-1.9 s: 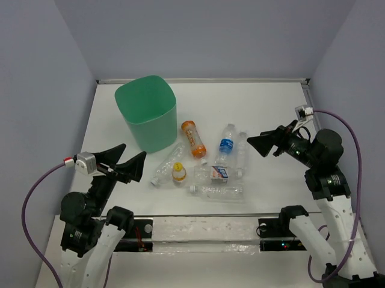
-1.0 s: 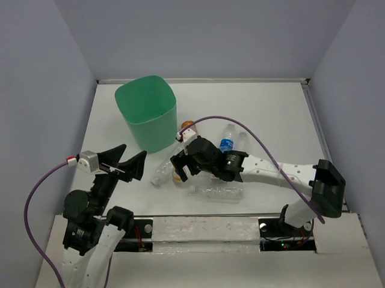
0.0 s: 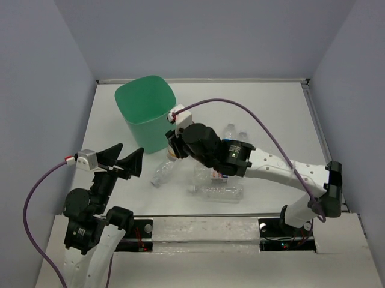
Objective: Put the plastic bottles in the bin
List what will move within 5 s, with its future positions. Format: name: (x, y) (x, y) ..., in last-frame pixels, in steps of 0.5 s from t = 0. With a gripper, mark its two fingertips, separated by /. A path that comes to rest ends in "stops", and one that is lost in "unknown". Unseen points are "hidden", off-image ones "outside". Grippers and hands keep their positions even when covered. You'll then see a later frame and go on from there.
small yellow-capped bottle: (173, 149) (158, 101) (147, 95) hidden hidden hidden hidden hidden hidden hidden hidden
slim clear bottle: (168, 164) (168, 164) (168, 164) (168, 164) (168, 164) (169, 164) (172, 166) (173, 167) (177, 142) (146, 94) hidden
left gripper: (122, 143)/(143, 148) (131, 142)/(151, 146) (145, 141)/(165, 146) (161, 151)/(178, 155) (172, 157)/(187, 161) (175, 158)/(189, 162) (175, 158)/(187, 161) (171, 163)/(184, 166) (173, 127)/(184, 129) (136, 80)/(151, 84) (126, 81)/(146, 81)
right gripper: (169, 143)/(179, 156) (156, 93)/(164, 108) (141, 83)/(150, 102) (181, 109)/(195, 115) (211, 135)/(228, 131) (217, 142)/(236, 134) (220, 142)/(240, 131) (220, 142)/(239, 131) (217, 143)/(236, 133) (204, 150)/(220, 148) (198, 144)/(212, 143)

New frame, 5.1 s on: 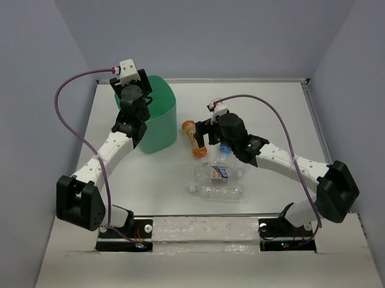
orange bottle: (194, 140) (194, 140) (195, 140) (196, 137) (198, 115) (192, 71) (161, 78) (153, 107) (156, 108) stops
left gripper: (126, 87)/(148, 85) (103, 93)/(137, 80) (112, 122)/(135, 120) (116, 136)/(138, 136) (114, 138)/(137, 139) stops
right gripper: (197, 142)/(211, 140) (188, 134)/(202, 132) (186, 135)/(200, 133) (187, 132)/(200, 130) (189, 109)/(202, 107) (181, 57)/(197, 55) (149, 63)/(165, 63) (147, 88)/(167, 93) (212, 122)/(224, 123) (218, 136)/(232, 137) (215, 138)/(230, 139)

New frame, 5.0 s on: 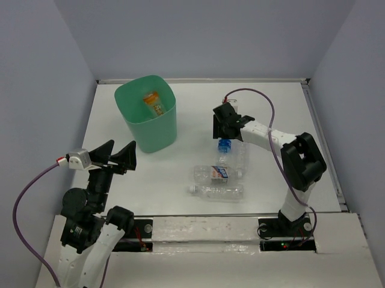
blue-label bottle: (224, 146) (222, 140) (220, 126) (203, 83) (151, 62) (159, 108) stops
slim clear bottle: (241, 153) (241, 153) (241, 153) (241, 153) (241, 153) (241, 153) (241, 153) (241, 153) (243, 152) (216, 108) (161, 84)
right gripper: (215, 138)/(230, 139) (212, 135)/(228, 135) (212, 122)/(226, 122) (193, 75)/(208, 72) (140, 58)/(156, 58) (147, 86)/(167, 96) (208, 121)/(224, 125) (231, 143)/(247, 143) (236, 140)/(250, 141) (208, 100)/(223, 101) (150, 74)/(169, 76)

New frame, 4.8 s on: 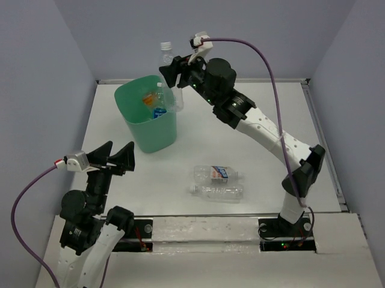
slim clear bottle: (171, 79) (147, 93) (138, 104) stops
wide bottle with blue, white and orange label: (217, 174) (217, 174) (217, 174) (217, 174) (217, 174) (217, 173) (217, 168) (196, 120) (157, 88) (145, 95) (150, 103)
large clear bottle with blue-topped cap: (218, 191) (218, 191) (218, 191) (218, 191) (218, 191) (218, 191) (218, 193) (218, 193) (218, 191) (219, 188) (220, 181)
right gripper: (160, 70)/(177, 70) (135, 80)/(156, 87) (151, 94)/(173, 104) (192, 137)/(206, 153) (202, 161)/(215, 177) (191, 166)/(209, 181) (190, 158)/(206, 172) (176, 113)/(191, 127) (142, 82)/(157, 95) (128, 82)/(145, 95) (155, 99)/(171, 113)

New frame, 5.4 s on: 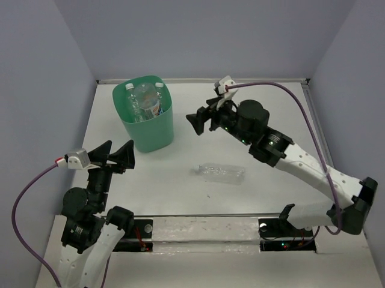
slim clear bottle: (136, 106) (136, 106) (136, 106) (136, 106) (136, 106) (137, 107) (138, 108) (141, 109) stops
wide bottle with blue, white and orange label: (149, 102) (149, 102) (149, 102) (149, 102) (149, 102) (151, 102) (156, 101) (162, 99) (166, 98) stops
large clear bottle with blue-topped cap: (221, 173) (222, 170) (219, 163) (191, 126) (142, 89) (127, 98) (131, 102) (131, 104) (131, 106) stops
left gripper: (111, 140)/(133, 140) (110, 140)/(133, 140) (109, 140)/(132, 139) (106, 143)/(122, 137) (103, 147)/(111, 136) (104, 147)/(111, 136) (104, 147)/(111, 136) (104, 147)/(112, 136) (104, 147)/(111, 136) (103, 146)/(114, 136) (102, 143)/(121, 136)
right gripper: (187, 117)/(200, 132) (196, 158)/(212, 175) (187, 157)/(205, 172) (164, 121)/(180, 122) (123, 87)/(139, 67) (109, 94)/(124, 79) (113, 96)/(129, 84) (117, 96)/(132, 85) (118, 91)/(135, 81) (149, 93)/(164, 87) (223, 118)/(226, 115)

